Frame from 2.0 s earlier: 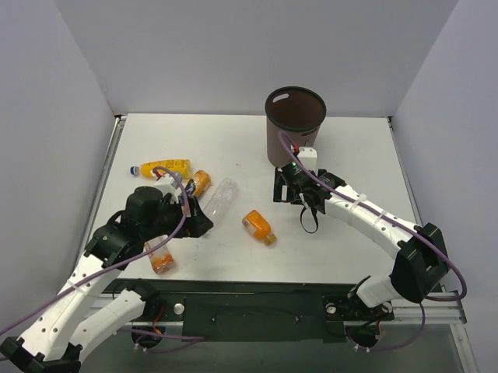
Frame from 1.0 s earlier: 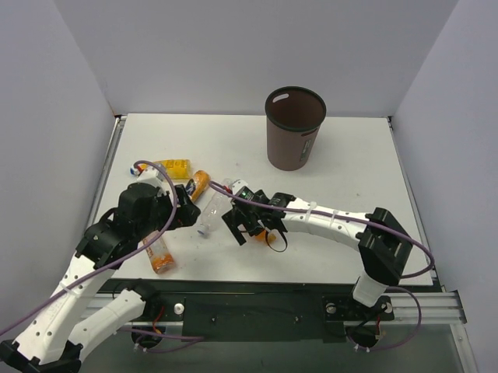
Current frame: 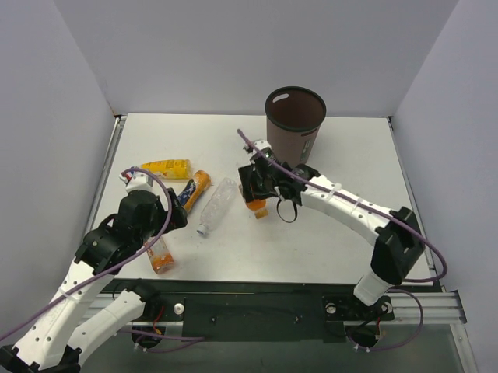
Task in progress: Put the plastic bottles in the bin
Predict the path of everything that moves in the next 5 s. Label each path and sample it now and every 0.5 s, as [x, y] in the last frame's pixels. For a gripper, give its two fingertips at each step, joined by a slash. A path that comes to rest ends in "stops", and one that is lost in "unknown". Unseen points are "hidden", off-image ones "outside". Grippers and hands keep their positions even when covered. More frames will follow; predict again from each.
small orange bottle: [253, 200] [282, 113] [290, 114] hidden hidden hidden hidden hidden hidden hidden hidden
clear unlabelled bottle: [217, 205] [217, 205] [217, 205] [217, 205] [217, 205] [217, 206] [216, 206] [233, 193] [292, 105] hidden hidden
robot's left gripper: [158, 220]/[186, 212] [158, 223]/[185, 215] [161, 225]/[187, 216] [152, 226]/[177, 215] [145, 232]/[168, 218] [132, 238]/[155, 222] [128, 240]/[151, 223] [128, 239]/[152, 223] [128, 238]/[153, 222] [148, 238]/[174, 225] [149, 235]/[177, 222]
robot's right gripper: [245, 195]/[259, 190] [277, 102]/[293, 103] [296, 71]/[316, 79] [285, 87]/[313, 97] [237, 193]/[261, 198] [216, 199]/[236, 208] [210, 198]/[218, 202] [223, 196]/[233, 198] [301, 86]/[315, 89] [305, 70]/[317, 73] [293, 73]/[322, 77]

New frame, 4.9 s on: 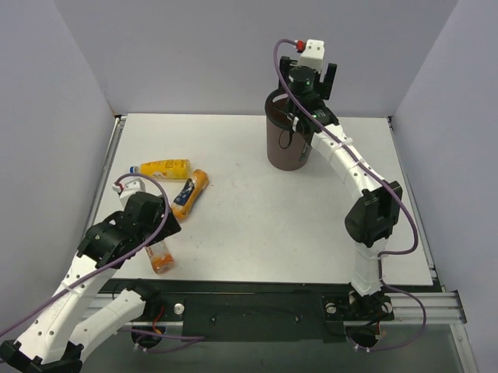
orange bottle with dark blue label: [188, 195] [188, 196] [187, 197] [187, 197] [226, 150] [266, 101] [302, 55] hidden hidden [281, 122] [281, 122]
robot's left gripper: [150, 236]/[177, 223] [142, 233]/[169, 218] [142, 228]/[169, 214] [147, 231]/[174, 219] [149, 233]/[176, 222] [150, 235]/[176, 223] [150, 235]/[176, 223] [145, 238]/[171, 223] [136, 246]/[161, 227] [140, 252]/[162, 233] [156, 246]/[169, 235]
robot's right gripper: [293, 71]/[322, 76] [240, 130]/[270, 130] [203, 197]/[226, 201] [181, 188]/[201, 199] [194, 191]/[203, 196] [226, 142]/[236, 144] [300, 53]/[310, 57] [297, 79]/[324, 82] [303, 95]/[333, 105] [307, 160]/[335, 169] [305, 171]/[333, 180]

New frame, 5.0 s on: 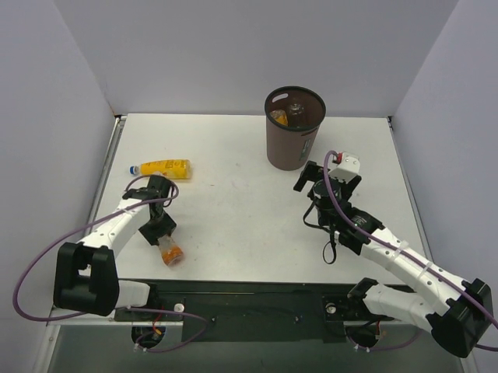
clear bottle with orange label: [164, 241] [207, 213] [223, 208] [224, 209] [237, 184] [288, 101] [299, 98] [293, 110] stops
robot's left gripper: [158, 244]/[170, 235] [202, 219]/[211, 215] [217, 214]/[224, 212] [218, 214]/[225, 213] [211, 215]/[229, 214] [184, 227]/[206, 223] [172, 232]/[195, 222] [162, 216]/[180, 198] [150, 188]/[160, 164] [162, 182]/[166, 158] [178, 182]/[181, 166]
robot's right gripper: [303, 172]/[331, 181] [263, 185]/[288, 188] [224, 155]/[245, 160] [222, 170]/[227, 171] [230, 145]/[236, 146] [309, 53]/[316, 56] [308, 57]/[332, 66] [310, 82]/[339, 92] [317, 117]/[345, 129] [310, 159]/[338, 169] [316, 176]/[344, 186]

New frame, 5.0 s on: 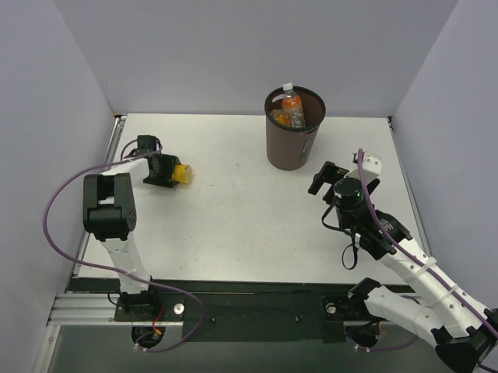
yellow bottle with blue cap: [166, 170] [207, 172] [239, 223] [240, 226] [238, 228] [274, 167] [304, 93] [303, 100] [300, 107] [300, 108] [306, 98]
robot's left gripper: [178, 182]/[181, 166] [211, 190]/[221, 181] [241, 241]/[250, 242] [243, 245]/[251, 246] [241, 247]/[248, 248] [231, 240]/[241, 244] [217, 236]/[228, 240] [217, 236]/[233, 235] [225, 231]/[241, 230] [223, 226]/[239, 224] [227, 224]/[242, 222]
robot's right gripper: [316, 176]/[344, 185] [322, 173]/[352, 182] [288, 176]/[315, 180] [239, 184]/[263, 188] [233, 186]/[238, 188] [271, 128]/[277, 129] [329, 41]/[336, 44] [329, 49]/[335, 52] [322, 66]/[328, 69] [318, 56]/[325, 57] [330, 33]/[337, 35]

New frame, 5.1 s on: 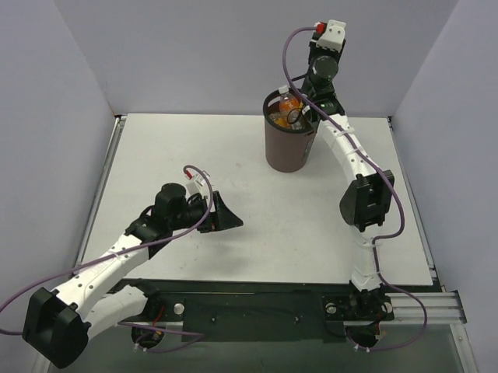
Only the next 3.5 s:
yellow bottle with blue cap: [307, 95] [307, 99] [306, 99] [305, 98] [304, 97] [301, 101] [299, 105] [297, 109]
robot's left gripper: [227, 224]/[243, 221] [233, 223]/[247, 220] [234, 220]/[248, 217] [234, 220]/[248, 217] [233, 222]/[246, 220] [228, 227]/[242, 226] [225, 231]/[237, 231] [224, 236]/[237, 236]
robot's right gripper: [329, 36]/[335, 37] [329, 43]/[336, 45] [322, 43]/[328, 44] [312, 51]/[319, 51] [295, 70]/[307, 69] [291, 71]/[318, 70] [311, 65]/[343, 69] [320, 91]/[349, 96]

